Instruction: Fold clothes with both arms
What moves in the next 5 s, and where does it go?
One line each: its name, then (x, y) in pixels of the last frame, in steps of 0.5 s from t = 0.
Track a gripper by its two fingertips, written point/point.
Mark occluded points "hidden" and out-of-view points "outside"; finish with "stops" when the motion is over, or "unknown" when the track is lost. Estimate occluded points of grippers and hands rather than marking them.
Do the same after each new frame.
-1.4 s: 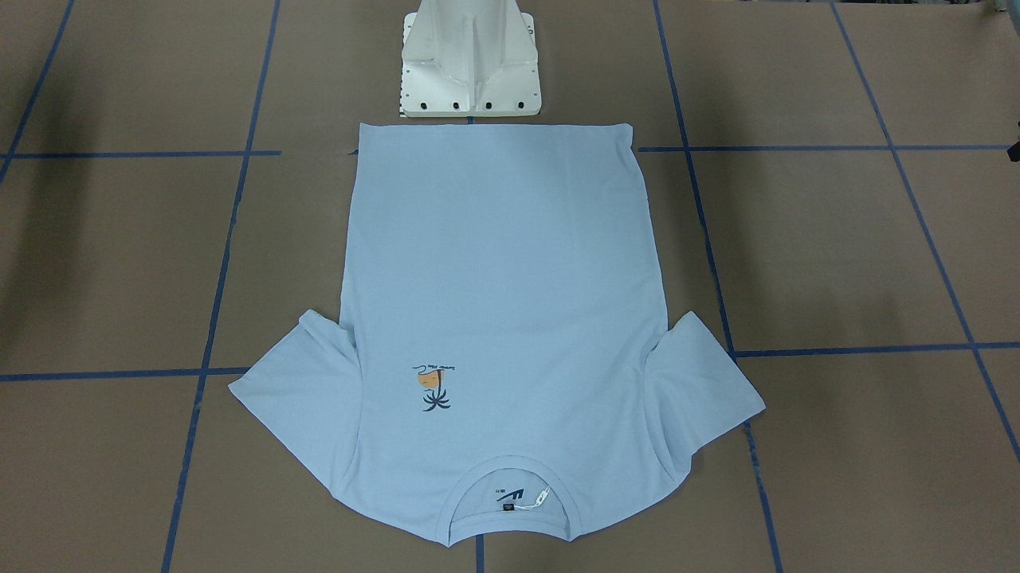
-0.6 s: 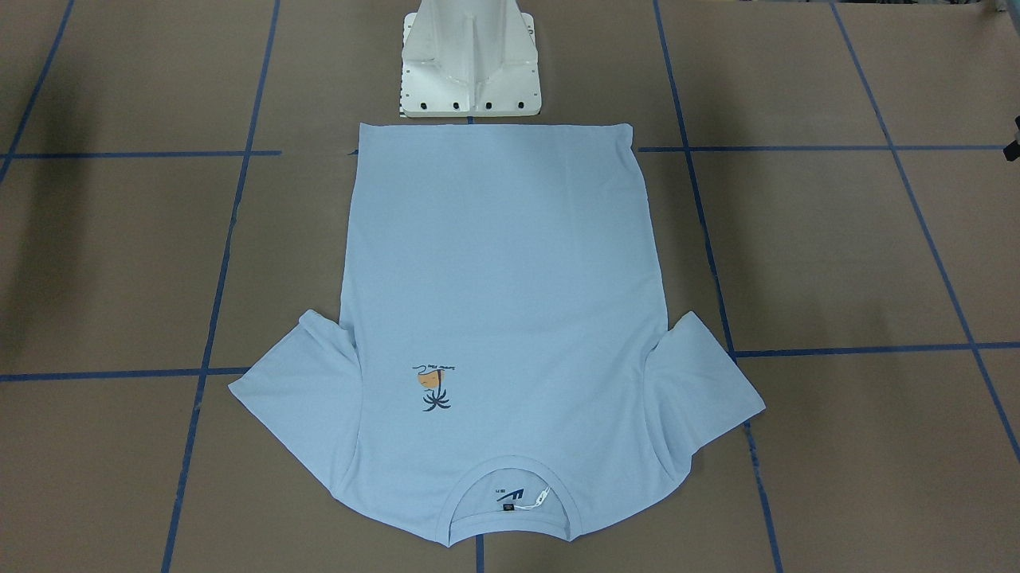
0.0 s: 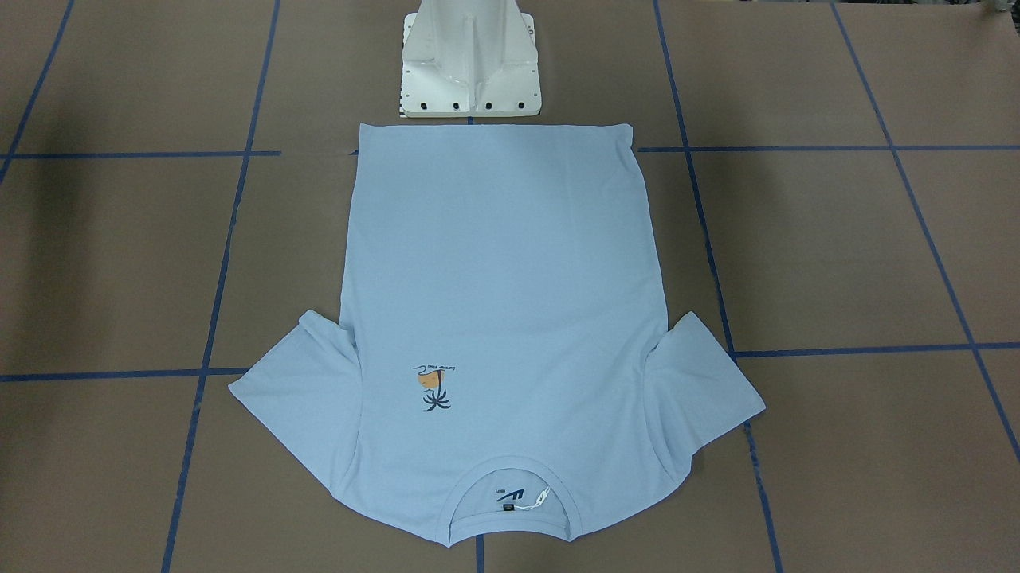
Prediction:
robot's right gripper: outside outside (98, 337)/(35, 350) (212, 377)/(164, 386) (258, 373)/(217, 382) (260, 384)/(222, 392) (255, 390)/(232, 396) (254, 399)/(253, 399) (316, 403)/(315, 403) (396, 399)/(395, 399) (412, 414)/(411, 414)

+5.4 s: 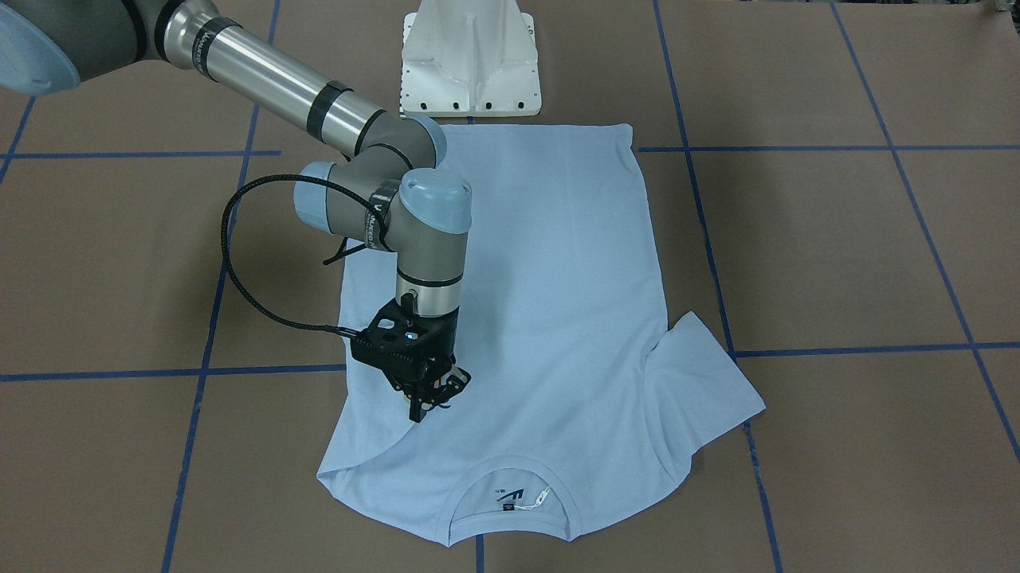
robot's left gripper: outside outside outside outside (995, 329)/(933, 315) (862, 390)/(829, 388) (768, 401)/(743, 402) (759, 403)/(736, 404) (765, 406)/(741, 406) (767, 407)/(743, 407) (773, 410)/(748, 409)
robot's right gripper: (418, 419)/(417, 418) (426, 420)/(425, 420) (449, 422)/(414, 410) (420, 419)/(349, 410) (196, 400)/(104, 412) outside outside stops

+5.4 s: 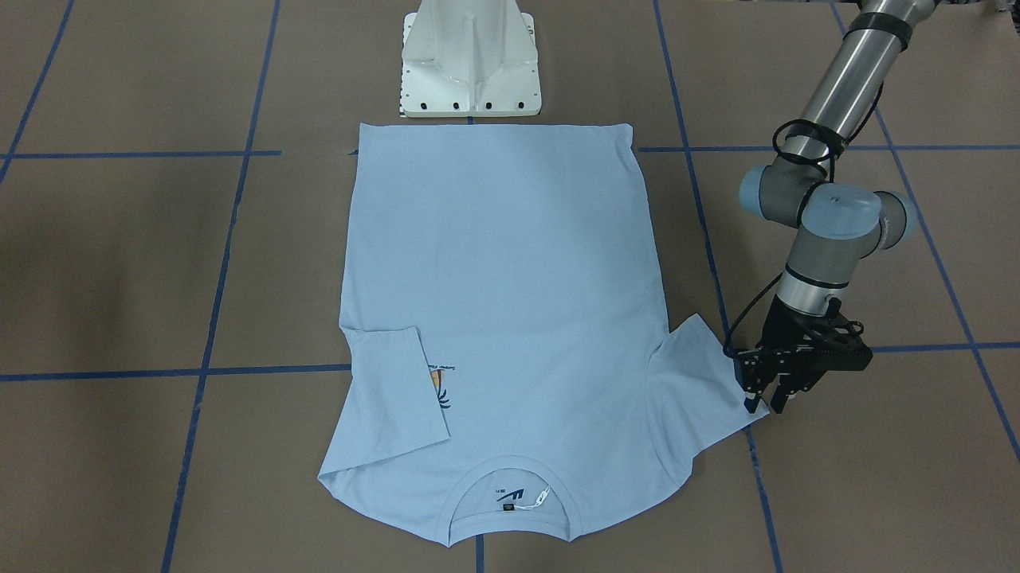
robot's left gripper: (774, 410)/(749, 410) (774, 410)/(749, 410) (771, 409)/(748, 409) (764, 410)/(755, 410) (758, 409)/(757, 409) (734, 401)/(734, 401) (617, 371)/(616, 371) (589, 387)/(588, 387) (606, 361)/(569, 363) (640, 270)/(579, 258) (650, 183)/(596, 170)
robot's right gripper: outside outside outside outside outside outside outside outside outside (118, 268)/(48, 285) (270, 164)/(219, 169)

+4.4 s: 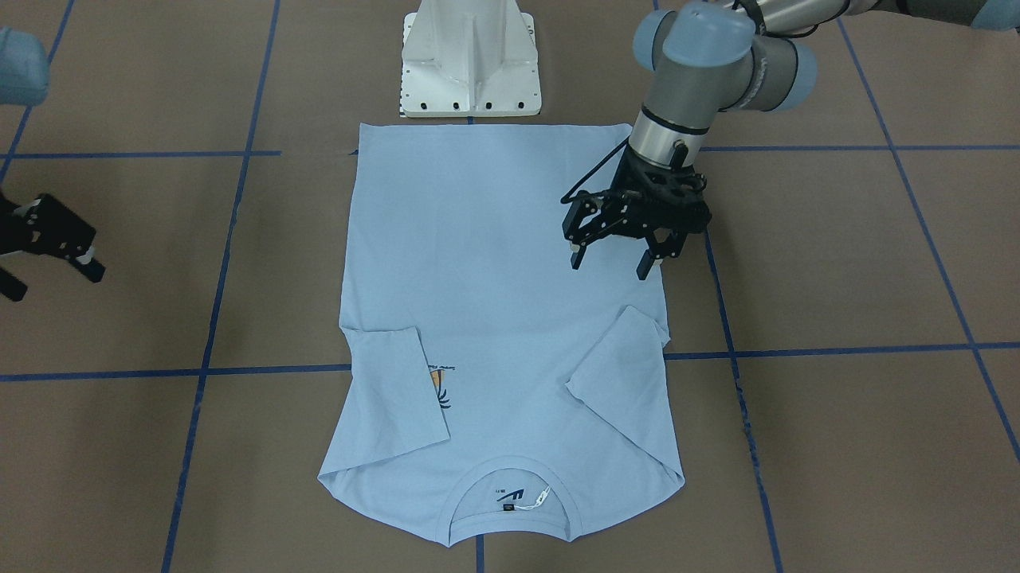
robot's left gripper: (637, 279)/(577, 269) (651, 194)/(596, 180) (632, 127)/(589, 123) (619, 117)/(592, 118) (626, 124)/(602, 126) (630, 131)/(606, 133) (633, 134)/(609, 136) (631, 137)/(610, 138) (619, 137)/(616, 137) (612, 132)/(611, 132) (604, 129)/(603, 129)
robot's right gripper: (99, 279)/(26, 297) (258, 173)/(205, 179) (316, 120)/(273, 121) (323, 111)/(280, 112) (324, 113)/(281, 114) (324, 114)/(281, 115) (331, 115)/(287, 116) (335, 116)/(291, 117) (343, 123)/(302, 124) (363, 129)/(330, 127) (377, 131)/(349, 125)

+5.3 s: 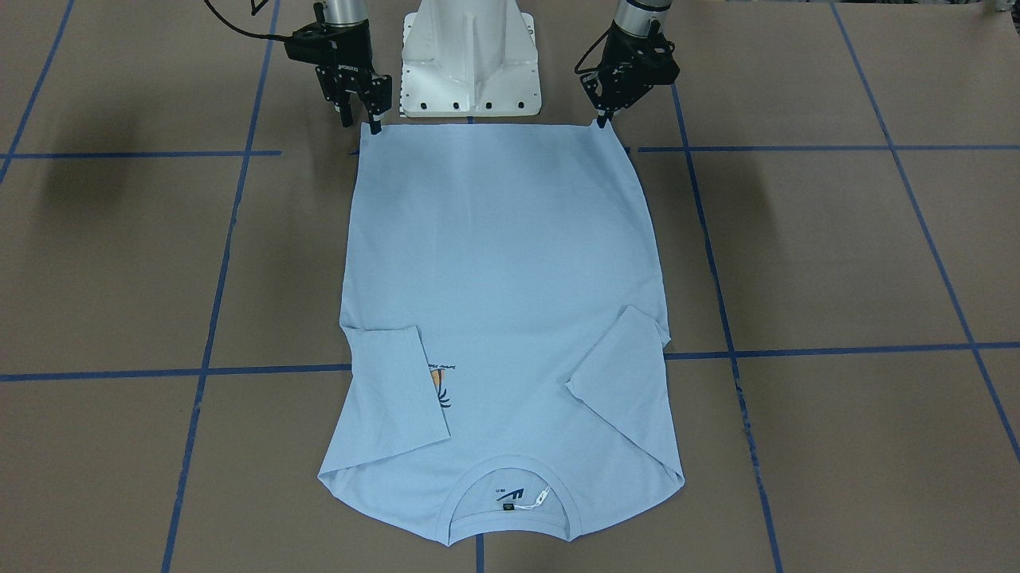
light blue T-shirt: (504, 336) (504, 336) (502, 333) (500, 330) (495, 302) (488, 260) (489, 254) (498, 290) (506, 319) stops
robot's left gripper: (601, 129)/(600, 129) (601, 128)/(600, 128) (600, 128)/(599, 128) (595, 117)/(594, 117) (589, 20)/(588, 20) outside (627, 122)/(626, 122) (657, 255)/(655, 255) (669, 340)/(668, 340) (673, 357)/(672, 358) (669, 358)/(668, 358)
robot's right gripper: (376, 134)/(350, 128) (375, 133)/(353, 128) (370, 132)/(359, 129) (371, 126)/(371, 126) (331, 37)/(330, 37) (309, 29)/(308, 29) (324, 110)/(323, 110) (349, 250)/(348, 250) (354, 333)/(353, 333) (343, 356)/(343, 355) (339, 364)/(339, 364)

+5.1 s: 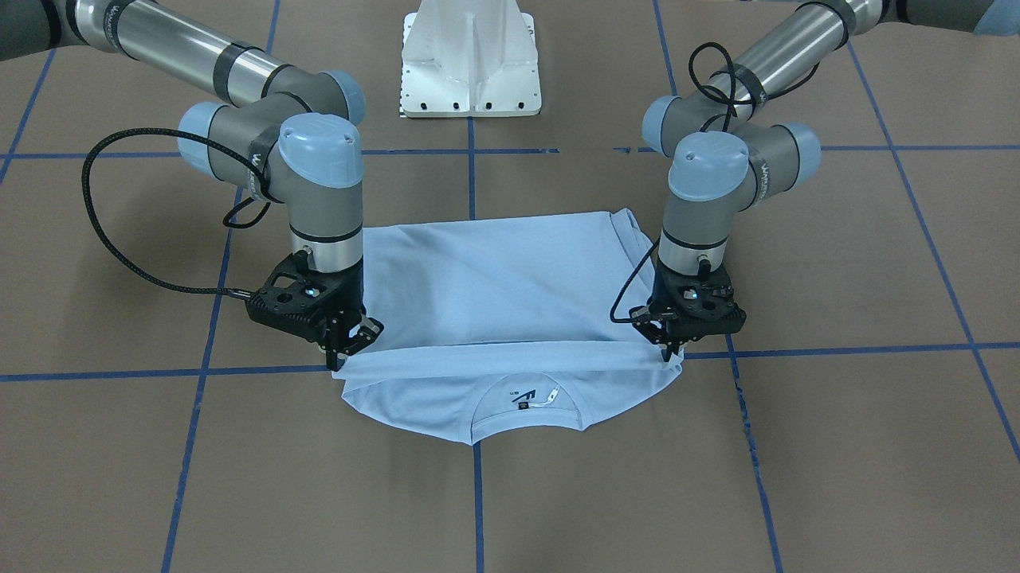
light blue T-shirt: (510, 323) (509, 323) (509, 323) (508, 323) (508, 323) (508, 323) (508, 323) (522, 331) (543, 345) (567, 361) (609, 395)
robot's left gripper: (669, 358)/(667, 358) (686, 337)/(644, 335) (693, 257)/(637, 250) (664, 222)/(618, 218) (638, 214)/(612, 212) (635, 215)/(611, 213) (632, 218)/(612, 217) (621, 218)/(621, 218) (662, 251)/(662, 251) (759, 356)/(758, 356) (816, 501)/(815, 501)
robot's right gripper: (337, 367)/(336, 366) (361, 365)/(321, 356) (372, 352)/(309, 342) stops

